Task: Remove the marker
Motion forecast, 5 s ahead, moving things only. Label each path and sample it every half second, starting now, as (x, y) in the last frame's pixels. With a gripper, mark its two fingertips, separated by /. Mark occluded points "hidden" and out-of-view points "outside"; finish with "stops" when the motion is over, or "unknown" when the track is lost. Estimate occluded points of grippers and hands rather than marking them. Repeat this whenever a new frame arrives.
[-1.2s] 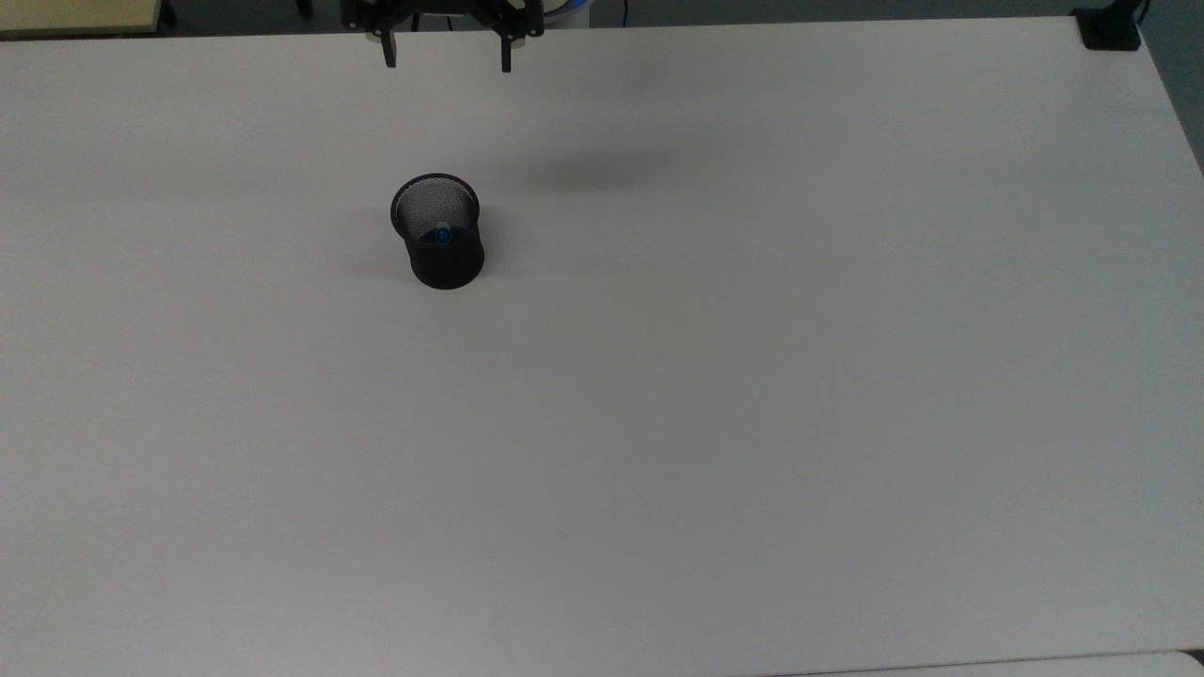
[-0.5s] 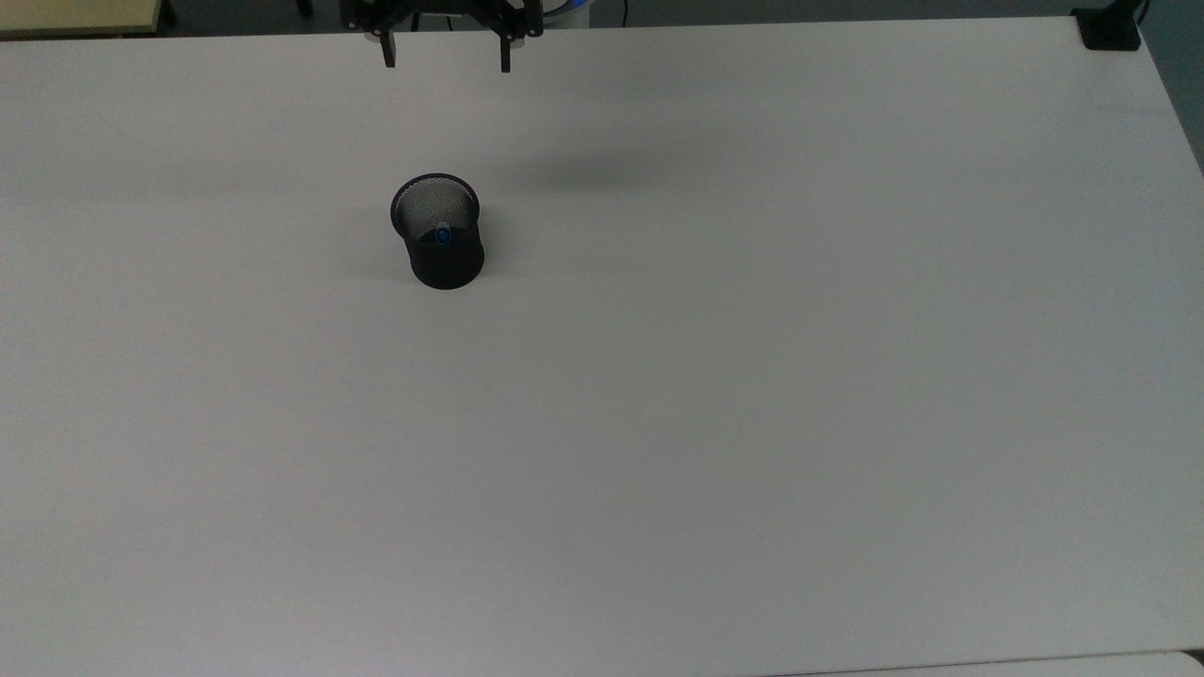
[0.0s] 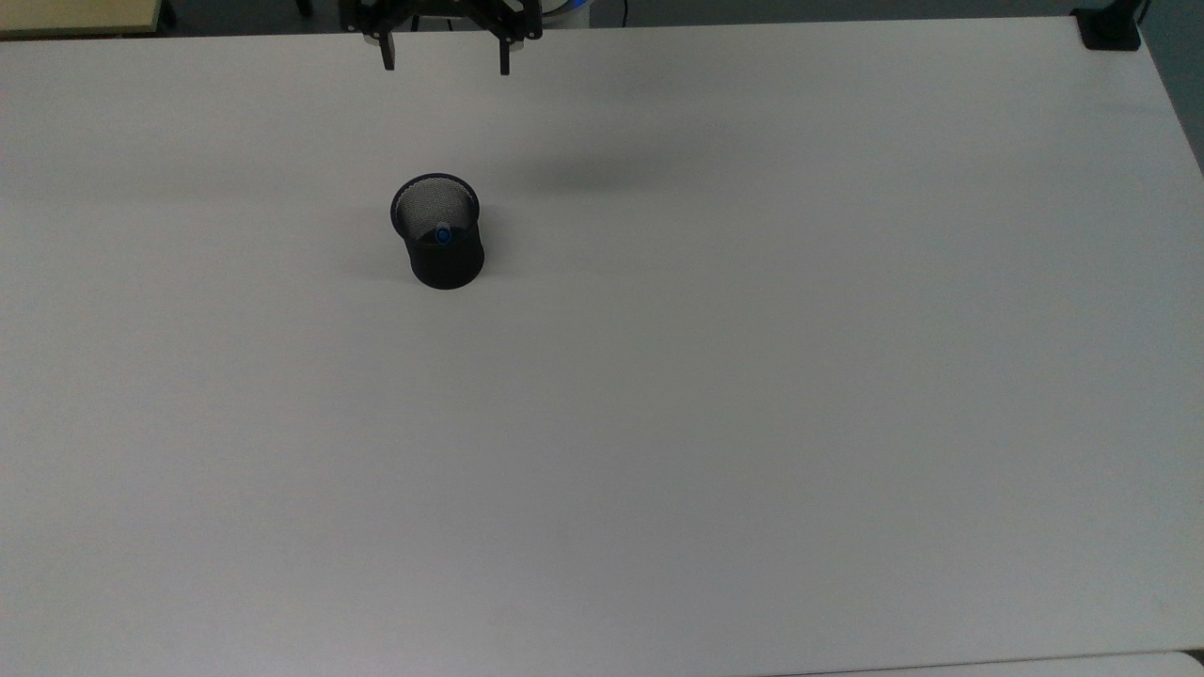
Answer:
white marker with blue cap: (444, 237) (444, 237) (444, 237) (444, 237) (444, 237) (443, 237) (440, 237) (437, 236) (424, 215) (419, 150) (516, 143)
gripper: (396, 62)/(501, 67) (397, 67)/(501, 71) (372, 91)/(474, 97) (354, 156)/(441, 158) (374, 200)/(448, 200) (413, 227)/(464, 225) (429, 231)/(447, 230) (429, 231)/(446, 230) (406, 206)/(424, 205) (406, 136)/(425, 136) (517, 133)/(535, 132)

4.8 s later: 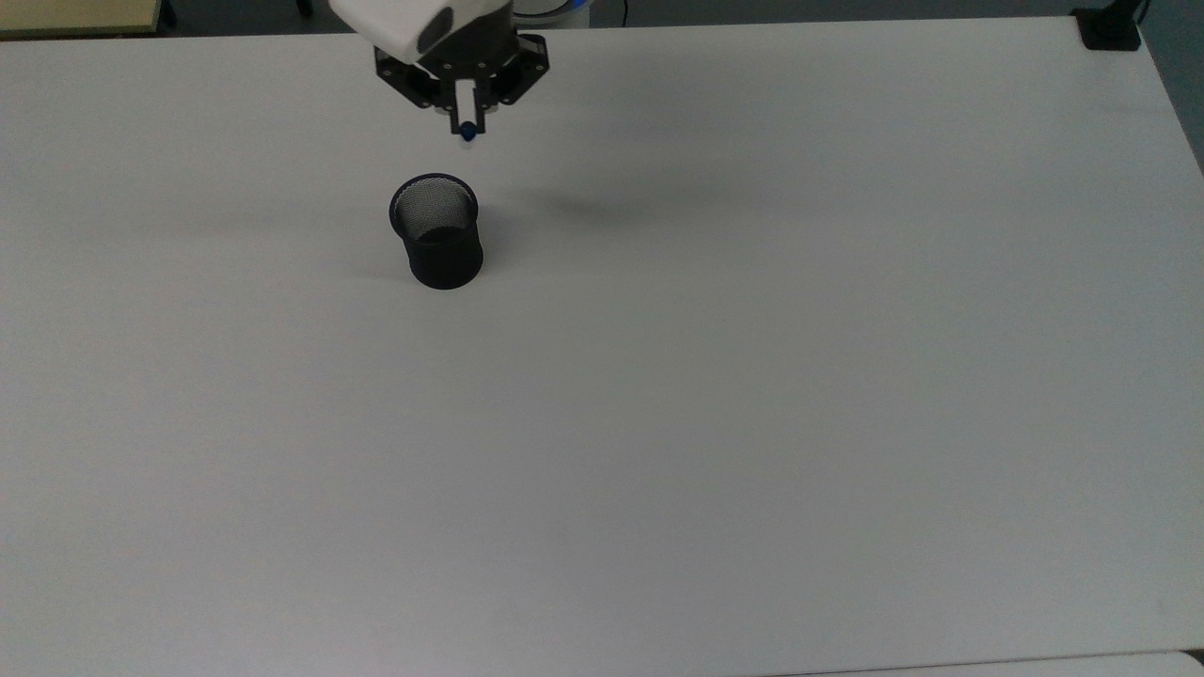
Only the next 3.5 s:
white marker with blue cap: (468, 137) (569, 149) (592, 199) (594, 230) (615, 237) (619, 237) (603, 237) (593, 237)
gripper: (461, 125)/(479, 124) (563, 143)/(580, 141) (587, 200)/(602, 198) (587, 243)/(616, 241) (553, 231)/(642, 228) (490, 112)/(592, 121) (429, 57)/(534, 73) unknown

